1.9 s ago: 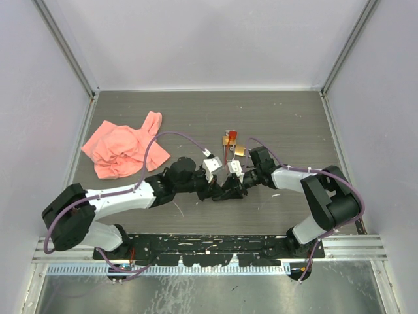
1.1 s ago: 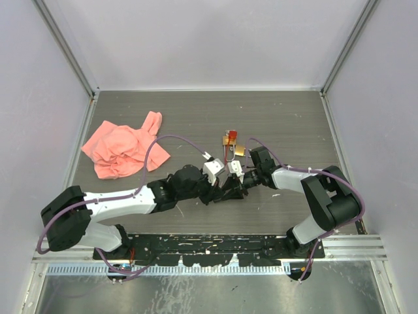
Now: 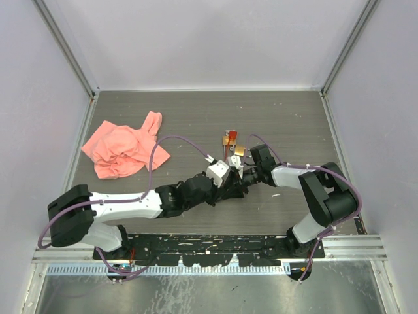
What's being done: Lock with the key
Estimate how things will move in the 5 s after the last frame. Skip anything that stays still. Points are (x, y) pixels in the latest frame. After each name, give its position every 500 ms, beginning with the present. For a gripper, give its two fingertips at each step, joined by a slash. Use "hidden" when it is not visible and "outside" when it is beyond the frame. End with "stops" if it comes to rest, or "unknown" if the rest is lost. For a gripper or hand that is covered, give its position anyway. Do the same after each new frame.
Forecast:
black padlock with keys: (226, 192) (227, 192) (228, 192) (211, 201) (204, 197) (212, 192) (217, 186) (220, 179) (215, 160) (214, 158) (218, 161)
robot's left gripper: (221, 194)/(222, 195) (221, 194)/(222, 195) (224, 194)/(226, 195) (209, 214)/(211, 216) (205, 196)/(207, 197) (210, 183)/(211, 184) (216, 177)/(217, 178) (219, 169)/(219, 170) (213, 149)/(214, 151) (211, 144)/(211, 146) (192, 142)/(201, 161)
robot's right gripper: (221, 196)/(219, 189) (221, 196)/(220, 189) (221, 196)/(219, 189) (222, 175)/(222, 175) (231, 175)/(229, 161) (234, 183)/(225, 162) (226, 183)/(219, 162) (220, 191)/(215, 171) (218, 172)/(215, 152) (211, 164)/(210, 158) (219, 171)/(218, 165)

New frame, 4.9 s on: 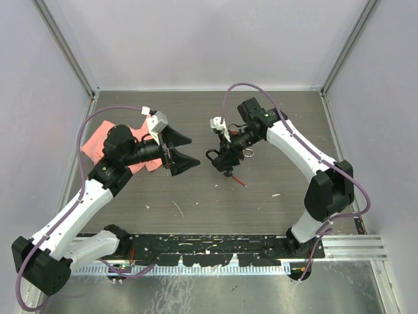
black padlock with keys: (218, 160) (217, 171) (217, 171) (218, 170) (210, 151) (203, 131) (202, 120) (202, 120) (201, 120) (202, 122) (201, 129)
robot's left gripper: (192, 142)/(200, 161) (205, 159)/(210, 172) (208, 165)/(211, 172) (211, 169)/(211, 170) (199, 159)/(200, 160) (194, 133)/(195, 134) (194, 120)/(194, 121) (192, 120)/(192, 121) (194, 119)/(194, 120) (193, 118)/(194, 119) (179, 122)/(190, 136)
robot's right gripper: (218, 168)/(217, 162) (217, 178)/(216, 173) (217, 179)/(215, 173) (217, 181)/(215, 172) (228, 140)/(229, 117) (216, 138)/(211, 119) (208, 131)/(201, 117) (205, 123)/(199, 111) (201, 126)/(197, 116) (198, 124)/(197, 120) (200, 132)/(198, 127)

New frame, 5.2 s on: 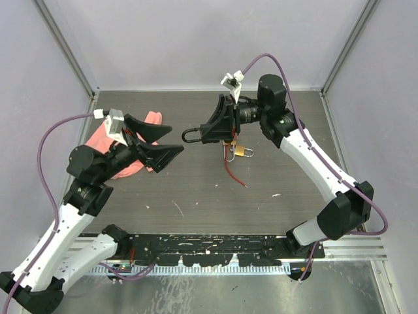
black padlock with keys: (201, 134) (204, 138) (205, 139) (205, 138) (203, 138) (205, 136) (208, 133) (211, 131) (213, 134) (211, 139) (209, 151)
robot's left gripper: (174, 128)/(185, 144) (188, 140)/(193, 146) (192, 138)/(193, 140) (193, 139)/(193, 140) (193, 139)/(193, 140) (195, 137)/(195, 138) (202, 133)/(203, 134) (207, 126)/(207, 127) (215, 131)/(216, 132) (208, 130)/(208, 131) (205, 138)/(206, 139)
robot's right gripper: (202, 137)/(200, 132) (204, 142)/(203, 136) (204, 142)/(203, 137) (204, 142)/(203, 137) (203, 142)/(201, 137) (203, 140)/(201, 135) (204, 138)/(201, 133) (204, 135)/(201, 130) (206, 141)/(202, 138) (201, 143)/(199, 139) (200, 147)/(198, 141)

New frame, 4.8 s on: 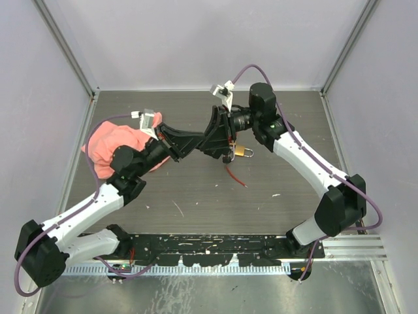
black padlock with keys: (208, 145) (210, 163) (200, 145) (198, 131) (197, 127) (199, 129) (201, 133) (201, 136) stops
robot's left gripper: (205, 135)/(205, 136) (205, 151)/(206, 152) (192, 135)/(193, 135) (187, 119)/(188, 119) (187, 115)/(187, 115) (186, 116)/(187, 116) (169, 130)/(180, 139) (179, 138)/(186, 142) (192, 140)/(192, 140) stops
robot's right gripper: (200, 147)/(198, 143) (203, 144)/(200, 133) (213, 148)/(210, 129) (202, 143)/(201, 124) (195, 135)/(195, 123) (198, 129)/(197, 123) (203, 135)/(202, 130) (204, 141)/(202, 137) stops

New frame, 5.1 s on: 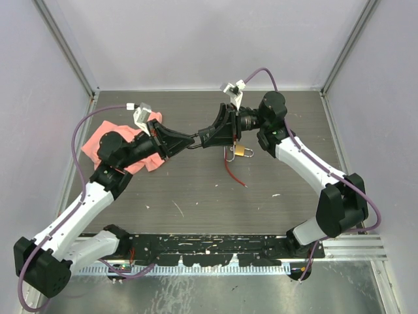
black padlock with keys: (202, 139) (203, 138) (204, 144) (211, 156) (223, 181) (223, 187) (226, 191) (229, 195) (217, 182) (216, 186) (219, 184)
robot's left gripper: (194, 139)/(195, 140) (196, 138)/(197, 139) (183, 139)/(191, 146) (168, 150)/(178, 157) (155, 166)/(167, 174) (145, 171)/(159, 179) (149, 173)/(161, 181) (154, 175)/(166, 183) (182, 180)/(189, 192) (204, 178)/(209, 192) (211, 185)/(212, 190)
robot's right gripper: (203, 144)/(201, 140) (202, 143)/(200, 139) (203, 144)/(202, 140) (211, 159)/(212, 152) (227, 189)/(228, 182) (224, 193)/(226, 185) (228, 196)/(229, 189) (233, 204)/(234, 198) (223, 190)/(224, 183) (225, 194)/(225, 186) (224, 194)/(224, 187)

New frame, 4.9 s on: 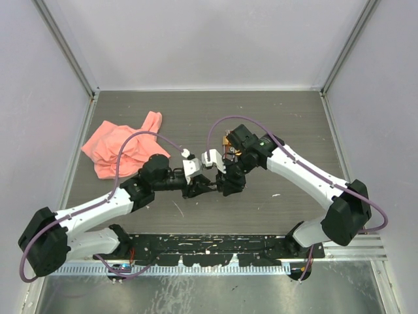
black padlock with keys: (219, 185) (221, 177) (221, 168) (220, 166) (219, 165) (219, 165) (220, 174) (223, 188) (222, 185) stops
robot's left gripper: (210, 183)/(212, 190) (215, 182)/(215, 183) (215, 173)/(216, 175) (215, 170)/(215, 172) (214, 170)/(214, 171) (213, 170)/(214, 172) (191, 159)/(201, 174) (174, 179)/(186, 189) (178, 183)/(188, 191) (189, 184)/(202, 199) (206, 175)/(219, 192)
robot's right gripper: (224, 194)/(224, 187) (223, 183)/(223, 176) (220, 172)/(220, 166) (219, 169)/(218, 164) (217, 167)/(216, 161) (217, 168)/(216, 162) (219, 169)/(219, 162) (223, 194)/(224, 187) (219, 190)/(220, 183) (219, 188)/(223, 182) (216, 185)/(220, 180)

